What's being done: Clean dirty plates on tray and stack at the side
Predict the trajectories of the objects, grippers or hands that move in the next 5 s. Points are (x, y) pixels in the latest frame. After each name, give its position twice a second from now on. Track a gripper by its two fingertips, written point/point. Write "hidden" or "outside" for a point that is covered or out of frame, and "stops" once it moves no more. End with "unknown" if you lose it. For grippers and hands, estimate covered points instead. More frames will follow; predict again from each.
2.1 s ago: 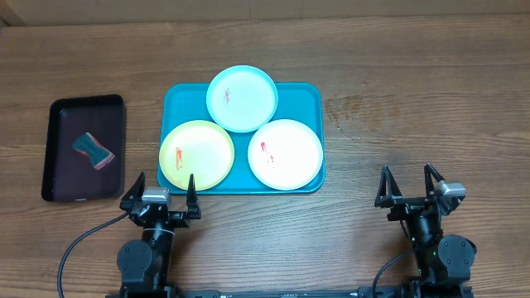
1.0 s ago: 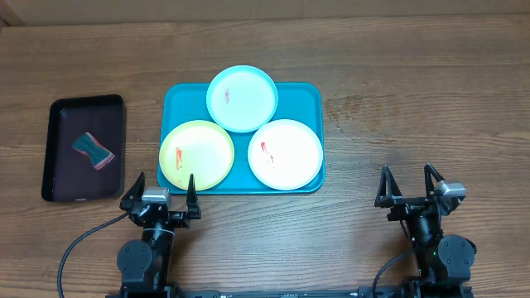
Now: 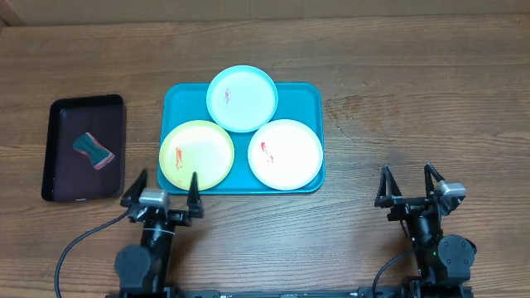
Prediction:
robot's left gripper: (149, 169)/(194, 172) (149, 169)/(199, 198) (144, 126)/(196, 140) (109, 115)/(160, 107) (40, 126)/(82, 96) (62, 152)/(91, 122) (87, 167)/(113, 141) (90, 166)/(112, 147) (100, 167)/(116, 153) (95, 170)/(114, 153) (93, 154)/(99, 149)

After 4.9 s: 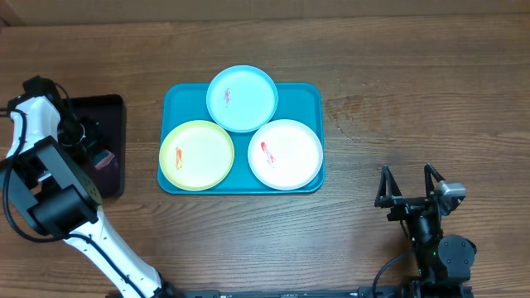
green and pink sponge: (94, 152) (93, 153) (93, 155) (93, 156) (92, 157) (91, 160) (60, 125) (89, 150) (74, 130) (82, 129) (172, 147)
robot's left gripper: (86, 161)/(106, 144) (69, 163)/(98, 139) (73, 158)/(87, 147) (90, 171)/(109, 154) (83, 170)/(111, 146) (93, 160)/(94, 159) (61, 123)/(61, 122) (91, 147)/(91, 147) (78, 128)/(78, 128) (66, 121)/(66, 120) (178, 150)/(179, 150)

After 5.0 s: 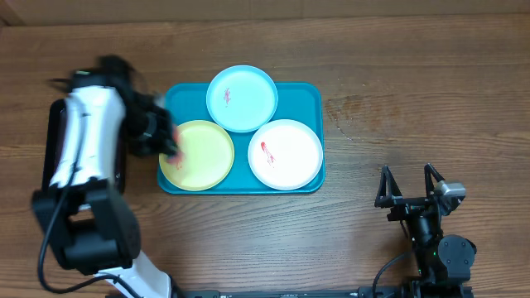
green and pink sponge: (172, 147) (204, 158) stops
robot's left gripper: (178, 150)/(179, 150) (198, 161)/(212, 158) (158, 127)/(192, 114) (145, 131)/(185, 114) (146, 127)/(185, 109) (147, 127)/(184, 110) (147, 127)/(185, 110) (146, 128)/(186, 110) (165, 139)/(193, 127) (188, 155)/(210, 146) (196, 158)/(210, 150)
robot's right gripper: (385, 167)/(425, 165) (385, 167)/(425, 165) (385, 167)/(425, 165) (395, 166)/(434, 153) (424, 128)/(483, 116) (325, 61)/(345, 51) (235, 118)/(249, 117) (225, 140)/(238, 139) (231, 146)/(243, 144) (234, 147)/(239, 147) (234, 151)/(238, 150)

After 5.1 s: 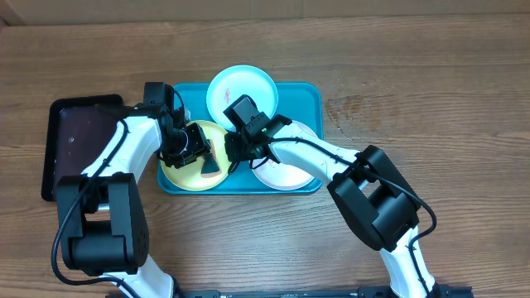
green and pink sponge: (205, 157) (206, 158) (206, 159) (189, 158) (178, 155) (194, 146) (185, 151) (188, 152) (196, 147) (181, 147) (162, 143)
robot's left gripper: (196, 158)/(210, 150) (203, 156)/(218, 149) (199, 163)/(212, 156) (194, 162)/(195, 161) (168, 152)/(168, 152) (196, 138)/(197, 138) (187, 146)/(187, 146) (175, 144)/(175, 144) (218, 149)/(218, 149) (198, 149)/(199, 149) (153, 134)/(154, 134)

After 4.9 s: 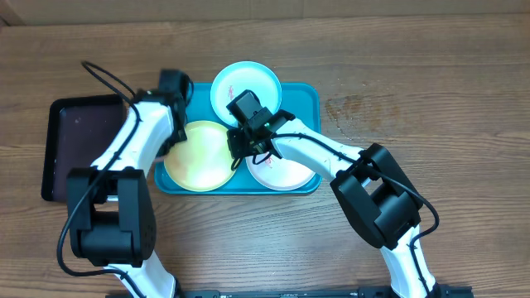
green and pink sponge: (169, 147) (118, 123) (75, 152) (76, 151) (79, 148) (88, 144) (95, 140) (104, 136) (122, 133) (124, 132) (132, 128)
yellow plate: (200, 156) (211, 127) (196, 108) (202, 118) (286, 95) (354, 91) (376, 101) stops
light blue plate: (246, 94) (246, 94) (246, 94) (246, 94) (246, 94) (246, 94) (246, 94) (246, 94) (246, 94) (244, 95) (219, 109)
robot's left gripper: (152, 143)/(153, 143) (110, 116)/(110, 116) (63, 146)/(64, 146) (65, 145)/(65, 145) (68, 143)/(68, 143) (80, 135)/(80, 135) (81, 134)/(82, 134) (96, 127)/(96, 127) (114, 125)/(114, 124) (117, 124)/(117, 124) (127, 119)/(127, 118)
robot's right gripper: (239, 146)/(239, 146) (244, 108)/(244, 108) (213, 91)/(213, 91) (211, 102)/(211, 102) (293, 68)/(293, 68) (397, 100)/(397, 100) (402, 110)/(413, 117) (340, 46)/(364, 52) (267, 80)/(292, 80) (277, 86)/(278, 86) (245, 112)/(251, 111)

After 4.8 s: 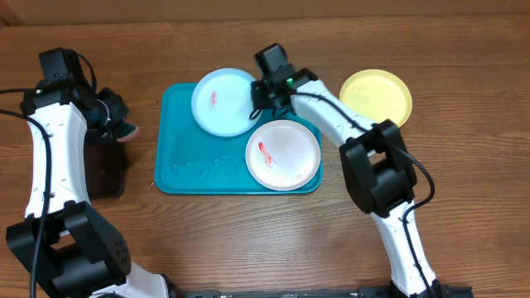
green and pink sponge: (127, 131) (141, 124) (184, 121) (196, 126) (197, 127) (194, 123) (198, 121) (186, 122) (175, 124) (122, 139) (73, 152)
light blue plate: (227, 102) (208, 120) (209, 127) (208, 126) (208, 126) (210, 124) (213, 123) (211, 127) (209, 132) (210, 107) (210, 79)
robot's left gripper: (120, 122)/(120, 122) (137, 116)/(138, 115) (181, 117)/(181, 117) (216, 128)/(216, 128) (178, 126)/(179, 126) (200, 113)/(200, 113) (228, 120)/(229, 120) (216, 135)/(216, 135) (170, 127)/(170, 127) (89, 111)/(90, 111) (63, 145)/(63, 145)
robot's right gripper: (261, 97)/(261, 97) (240, 119)/(248, 117) (244, 117)/(244, 117) (244, 118)/(244, 118) (244, 118)/(244, 118) (247, 116)/(247, 116) (249, 115)/(249, 115) (243, 120)/(243, 120) (243, 122)/(243, 122) (244, 83)/(244, 83) (224, 56)/(224, 56)

